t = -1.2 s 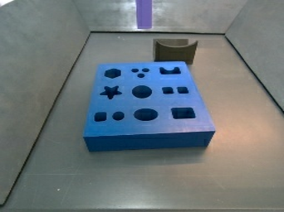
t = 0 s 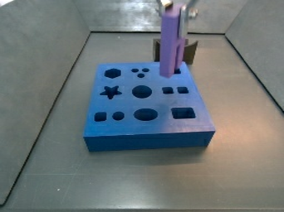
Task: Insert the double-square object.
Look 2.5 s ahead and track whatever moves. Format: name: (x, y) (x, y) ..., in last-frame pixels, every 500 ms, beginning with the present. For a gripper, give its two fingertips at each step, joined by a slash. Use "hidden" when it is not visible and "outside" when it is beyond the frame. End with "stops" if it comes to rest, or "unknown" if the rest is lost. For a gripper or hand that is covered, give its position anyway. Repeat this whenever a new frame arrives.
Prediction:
purple double-square peg: (172, 41) (179, 50) (179, 59) (179, 67) (177, 75) (174, 83)
gripper: (185, 34)/(163, 30) (191, 46)/(173, 39) (186, 54)/(174, 45) (181, 71)/(176, 60) (181, 71)/(177, 60) (176, 85)/(173, 74)

